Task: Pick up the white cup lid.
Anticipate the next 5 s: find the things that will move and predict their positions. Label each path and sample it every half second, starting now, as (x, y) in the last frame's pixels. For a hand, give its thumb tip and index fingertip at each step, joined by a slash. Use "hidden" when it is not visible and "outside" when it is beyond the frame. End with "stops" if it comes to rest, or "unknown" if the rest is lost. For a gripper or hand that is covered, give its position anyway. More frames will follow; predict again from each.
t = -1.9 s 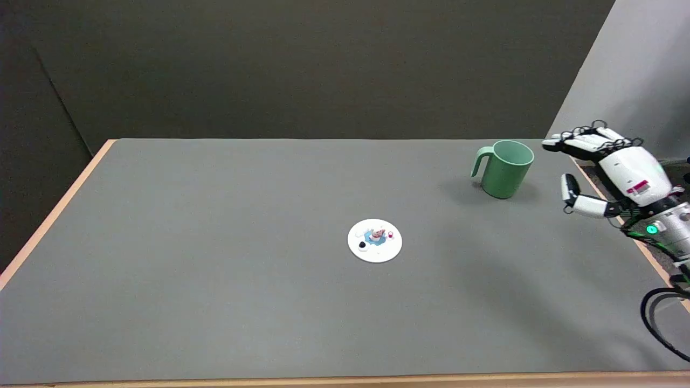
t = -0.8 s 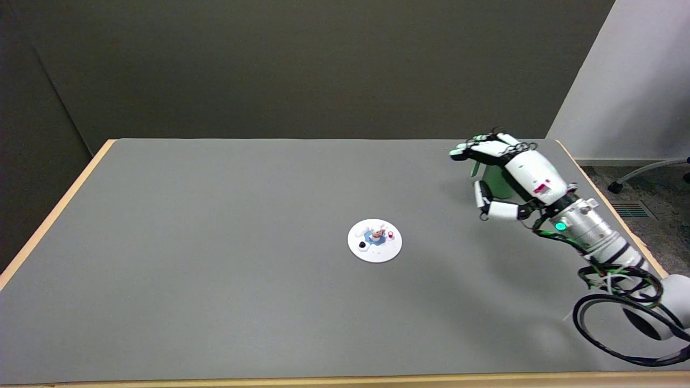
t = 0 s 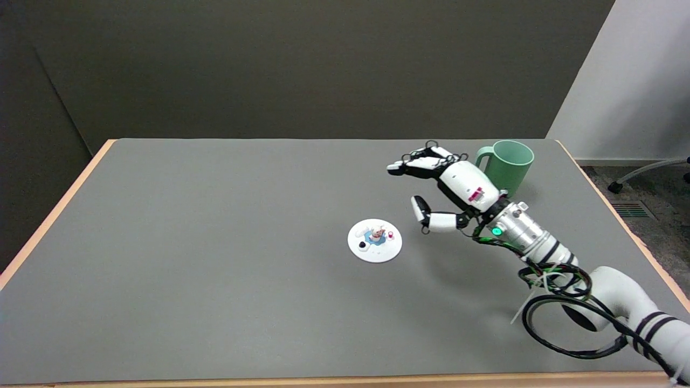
robot hand: (414, 196)/(388, 171) (402, 204)/(375, 180) (390, 212)/(362, 189) (386, 222)/(360, 193) (383, 230)/(359, 197) (383, 235)/(359, 202) (382, 241)/(359, 210) (381, 247)/(359, 218) (381, 247)/(360, 222) (381, 245)/(362, 226) (375, 240)/(373, 233)

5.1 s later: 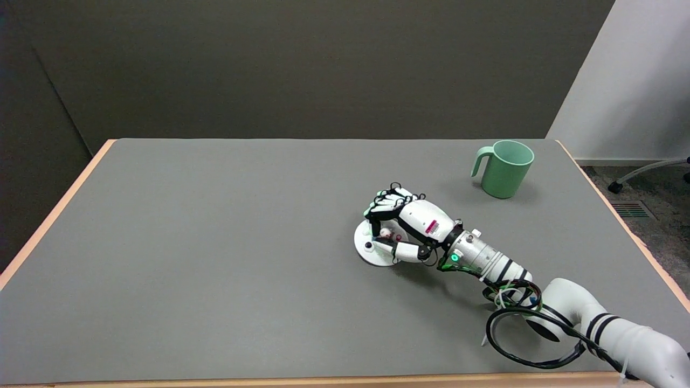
robot hand: (373, 239)/(375, 235) (373, 237)/(375, 234) (374, 236)/(371, 233) (382, 238)/(366, 219) (396, 239)/(375, 210) (398, 237)/(377, 214) (391, 239)/(374, 219) (390, 240)/(371, 219) (388, 241)/(368, 220) (387, 243)/(368, 223) (384, 245)/(377, 234)

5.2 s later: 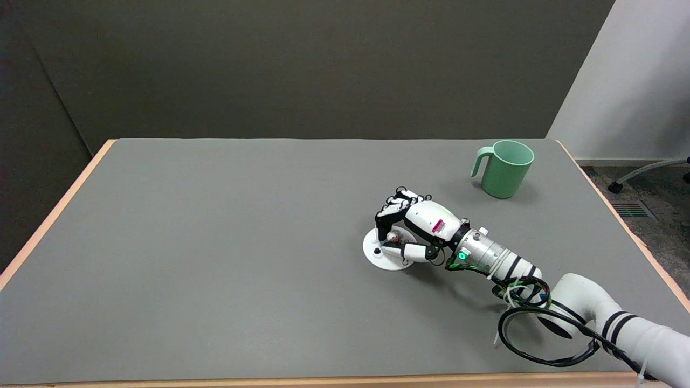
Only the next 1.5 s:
white cup lid: (390, 248) (389, 245) (390, 238) (394, 232)
robot hand: (383, 246)/(382, 239) (381, 242)/(380, 237) (382, 235)/(381, 229) (385, 230)/(384, 224)

